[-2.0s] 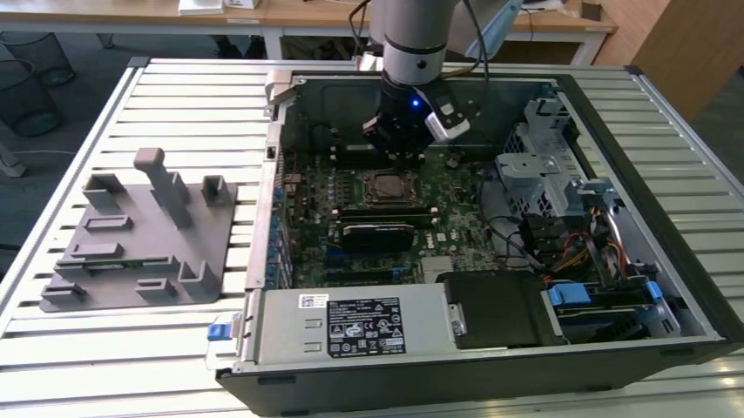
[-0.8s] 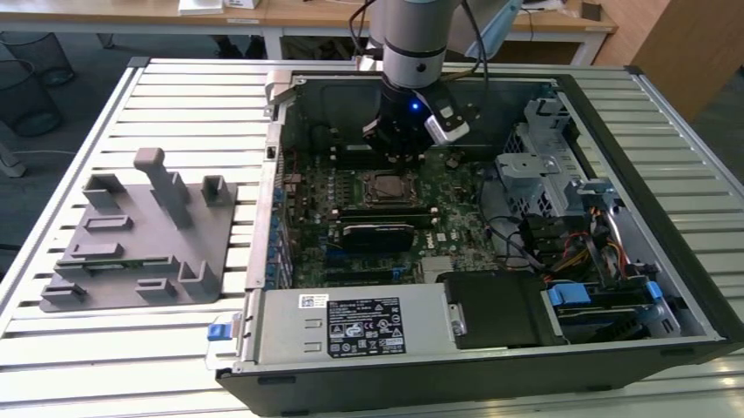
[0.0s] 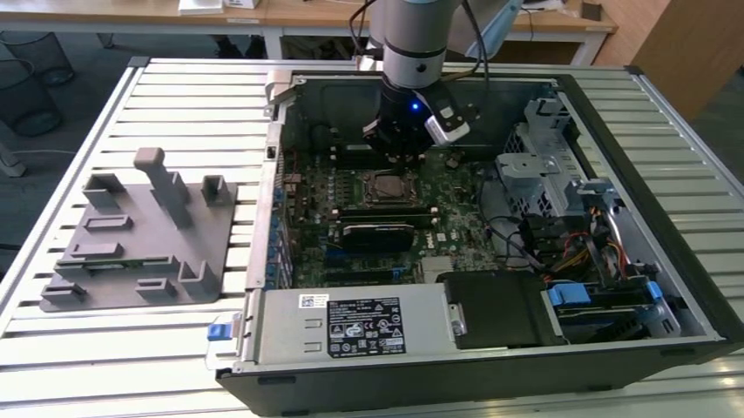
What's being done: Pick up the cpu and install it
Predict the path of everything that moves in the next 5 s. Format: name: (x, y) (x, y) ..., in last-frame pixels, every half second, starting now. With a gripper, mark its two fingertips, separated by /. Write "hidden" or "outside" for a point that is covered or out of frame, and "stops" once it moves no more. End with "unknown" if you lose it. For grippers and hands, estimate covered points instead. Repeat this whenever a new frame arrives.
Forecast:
gripper: (398, 181)/(398, 181) (398, 179)/(398, 179) (398, 181)/(398, 181) (399, 185)/(398, 185) (399, 186)/(399, 186) (399, 183)/(399, 183) (398, 184)/(398, 184) (391, 186)/(390, 186) (388, 184)/(387, 184) (385, 179)/(384, 180) (382, 177)/(382, 177)

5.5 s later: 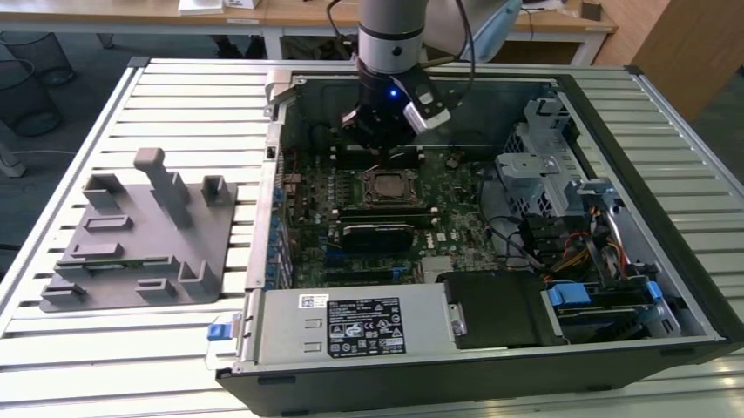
gripper: (382, 174)/(382, 174) (386, 172)/(385, 172) (389, 170)/(389, 170) (395, 170)/(394, 170) (398, 170)/(397, 170) (398, 172)/(397, 172) (397, 173)/(397, 173) stops

